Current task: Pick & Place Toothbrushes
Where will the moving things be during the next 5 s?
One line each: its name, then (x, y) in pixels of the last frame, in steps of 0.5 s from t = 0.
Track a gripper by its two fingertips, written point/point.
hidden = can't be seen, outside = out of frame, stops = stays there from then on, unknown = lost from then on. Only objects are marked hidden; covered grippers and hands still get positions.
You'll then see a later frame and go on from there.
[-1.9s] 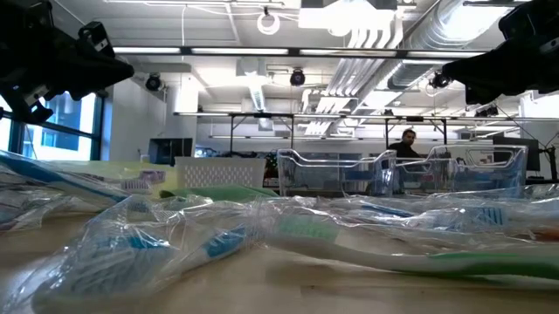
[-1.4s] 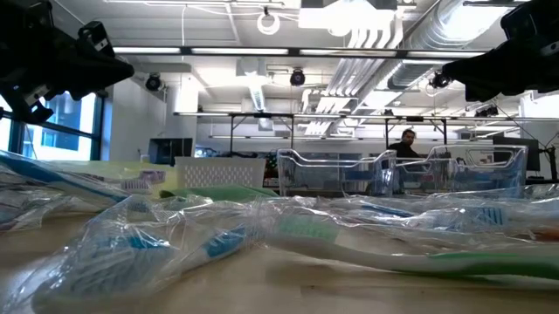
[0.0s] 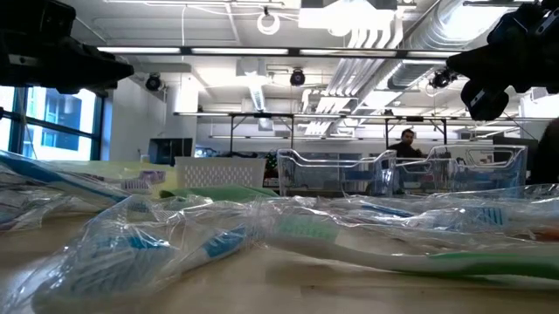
robot's right gripper: (450, 65)/(449, 65) (450, 65)/(449, 65) (450, 66)/(449, 66) (449, 65)/(449, 65) (451, 44)/(451, 44) (436, 34)/(436, 35) (409, 19)/(409, 20) (403, 1)/(403, 2) (447, 71)/(447, 72) (489, 117)/(489, 117) (527, 156)/(527, 156)

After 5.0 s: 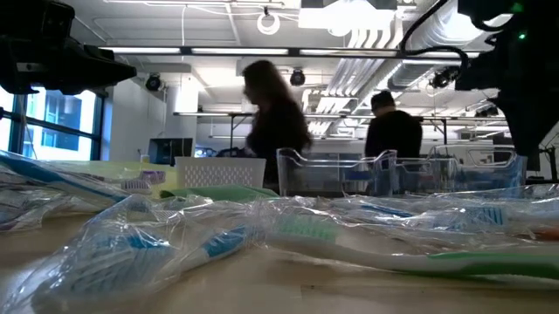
robot's right gripper: (527, 156)/(527, 156) (528, 166)/(529, 166) (515, 168)/(515, 167) (516, 171)/(529, 167) (542, 210)/outside (524, 214)/(545, 210) (533, 219)/(555, 215) (526, 205)/(548, 205) (522, 197)/(545, 196) (515, 205)/(537, 204) (519, 214)/(538, 212)

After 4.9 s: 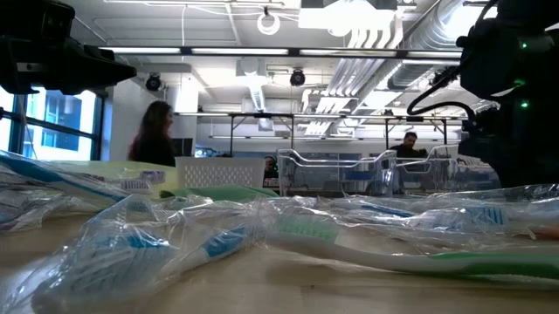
green and white wrapped toothbrush: (536, 203) (536, 203) (538, 202) (510, 178) (474, 149) (435, 118) (415, 105) (408, 96) (415, 98) (426, 107) (440, 132)
robot's right gripper: (519, 214)/(540, 211) (526, 214)/(527, 213) (534, 210)/(535, 210) (521, 192)/(521, 191) (468, 156)/(469, 156) (425, 120)/(425, 120) (407, 107)/(407, 107) (402, 97)/(403, 97) (411, 99)/(411, 99) (423, 109)/(424, 109) (437, 137)/(437, 137)

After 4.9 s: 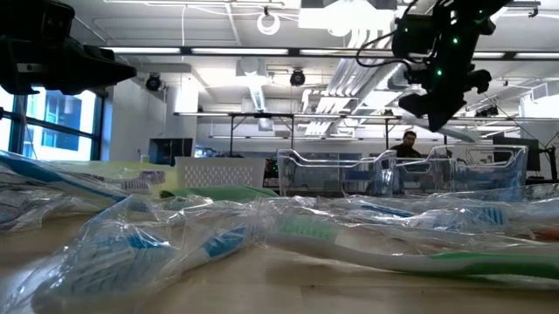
green and white wrapped toothbrush: (438, 128) (446, 146) (447, 155) (447, 167) (450, 179) (450, 183) stops
robot's right gripper: (436, 132)/(436, 132) (442, 149)/(442, 149) (443, 153)/(443, 153) (443, 165)/(443, 165) (439, 168)/(445, 165) (435, 163)/(441, 160) (400, 128)/(403, 128) (386, 88)/(386, 88) (382, 77)/(382, 78) stops

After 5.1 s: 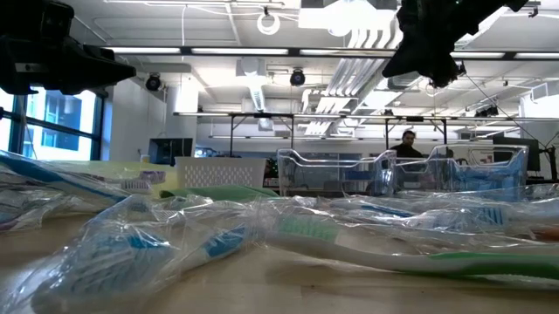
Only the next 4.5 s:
robot's left gripper: (132, 83)/(131, 83) (132, 83)/(131, 83) (132, 83)/(131, 83) (132, 82)/(131, 82) (134, 66)/(134, 66) (140, 70)/(140, 70) (157, 76)/(157, 76) (186, 74)/(186, 74) (193, 75)/(193, 75) (193, 75)/(193, 75)
robot's right gripper: (384, 74)/(384, 74) (375, 50)/(375, 50) (401, 75)/(401, 75) (392, 71)/(393, 71) (378, 92)/(378, 92) (364, 88)/(364, 88) (359, 62)/(359, 62) (383, 40)/(383, 40) (411, 26)/(411, 27) (414, 38)/(414, 39)

